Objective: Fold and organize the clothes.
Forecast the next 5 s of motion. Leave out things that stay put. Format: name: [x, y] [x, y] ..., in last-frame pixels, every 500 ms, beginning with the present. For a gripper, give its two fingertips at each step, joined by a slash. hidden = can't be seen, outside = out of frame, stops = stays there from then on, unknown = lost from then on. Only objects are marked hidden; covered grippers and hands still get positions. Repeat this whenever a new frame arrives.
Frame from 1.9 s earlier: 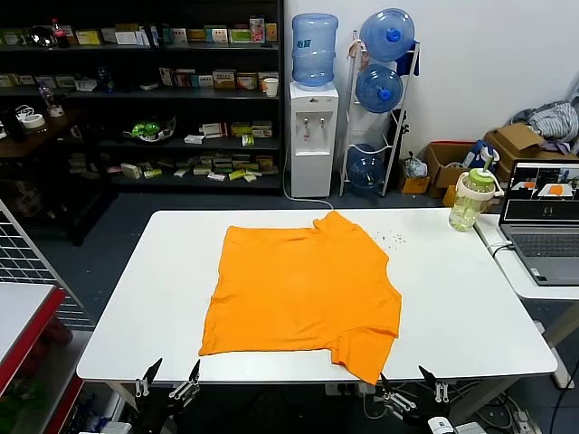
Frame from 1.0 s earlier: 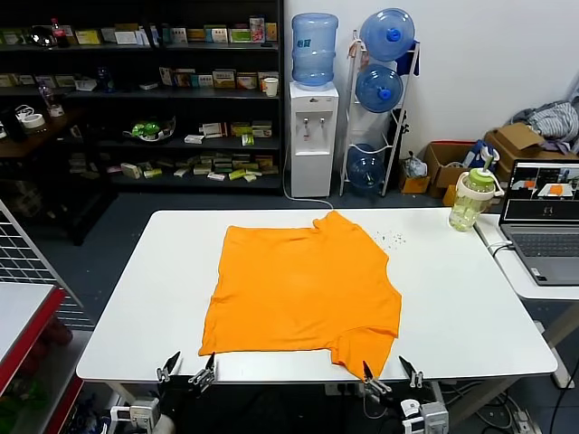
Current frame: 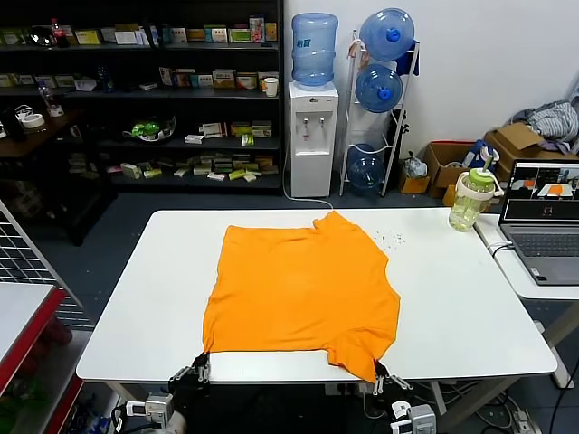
orange T-shirt: [305, 293] [307, 300] [309, 295] [309, 288] [306, 280] [306, 278] [306, 278] [306, 278] [306, 278] [306, 278] [305, 286]
left gripper: [204, 354]/[208, 353] [206, 357]/[209, 357] [210, 335]/[214, 335] [211, 312]/[216, 312] [209, 289]/[218, 290] [201, 303]/[227, 306] [195, 312]/[226, 315] [195, 316]/[225, 317] [203, 316]/[222, 317] [212, 316]/[217, 316] [210, 318]/[213, 318]
right gripper: [375, 360]/[377, 360] [385, 363]/[388, 363] [392, 336]/[395, 336] [385, 307]/[390, 306] [368, 276]/[378, 276] [378, 288]/[407, 285] [386, 307]/[418, 305] [383, 309]/[409, 308] [388, 310]/[404, 310] [396, 312]/[401, 312] [405, 321]/[407, 321]

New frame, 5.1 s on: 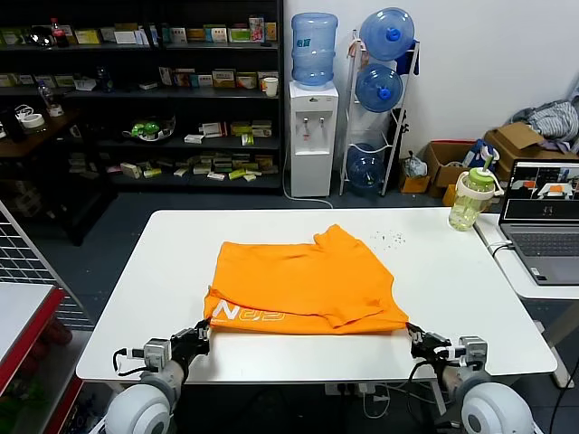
orange T-shirt: [305, 288] [309, 313] [309, 314] [309, 316] [309, 317] [309, 317] [309, 317] [309, 317] [309, 319] [312, 331] [312, 335]
left gripper: [209, 318]/[212, 318] [205, 349]/[208, 349] [207, 315]/[218, 315] [208, 282]/[227, 281] [211, 256]/[236, 255] [218, 259]/[239, 261] [223, 261]/[234, 263] [223, 264]/[226, 265] [219, 270]/[222, 270] [215, 292]/[222, 294] [203, 310]/[225, 313]
right gripper: [406, 323]/[409, 323] [422, 354]/[425, 354] [395, 313]/[406, 313] [367, 272]/[387, 272] [343, 241]/[369, 240] [338, 250]/[358, 243] [342, 253]/[352, 249] [353, 255]/[356, 254] [371, 264]/[374, 264] [388, 294]/[395, 293] [394, 311]/[418, 310]

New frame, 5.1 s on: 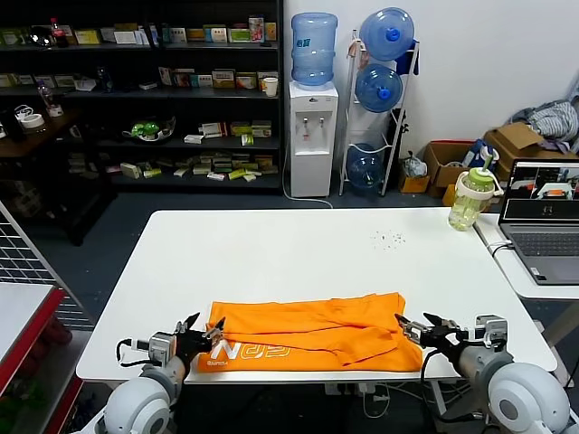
orange T-shirt: [312, 335] [312, 335] [306, 335] [255, 329] [201, 324] [228, 326] [234, 326] stops
left gripper: [200, 313]/[225, 316] [204, 327]/[226, 330] [214, 331]/[217, 330] [165, 312]/[168, 311] [116, 299]/[119, 298] [208, 316]/[212, 315] [243, 313]/[246, 312] [250, 311]/[259, 309] [230, 309]/[245, 309] [204, 308]/[224, 309] [178, 307]/[204, 309]
right gripper: [394, 314]/[423, 313] [398, 317]/[432, 316] [399, 318]/[434, 318] [396, 316]/[431, 316] [388, 315]/[422, 316] [389, 319]/[422, 319] [385, 321]/[419, 321] [382, 322]/[417, 323] [381, 324]/[415, 324] stops

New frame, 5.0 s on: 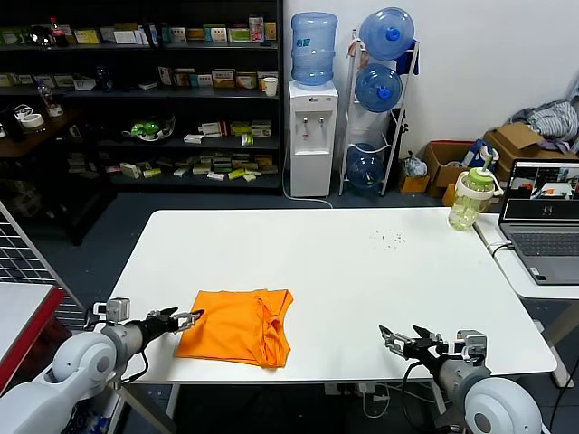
orange T-shirt: [235, 327] [235, 327] [236, 327] [236, 326] [201, 318] [161, 310] [154, 304] [236, 299] [304, 300] [320, 297] [321, 299]
left gripper: [178, 307]/[204, 309] [186, 312]/[206, 314] [193, 313]/[205, 315] [198, 310]/[202, 311] [164, 295]/[168, 295] [133, 285]/[137, 286] [148, 280]/[151, 282] [274, 281]/[277, 283] [343, 277]/[345, 280] [345, 272]/[351, 276] [272, 281]/[291, 283]
right gripper: [379, 325]/[413, 325] [379, 326]/[413, 326] [379, 326]/[413, 327] [380, 325]/[413, 326] [382, 317]/[416, 316] [383, 312]/[417, 310] [385, 311]/[420, 310] [398, 319]/[432, 320] [404, 320]/[440, 321] [409, 316]/[445, 316] [424, 312]/[463, 310]

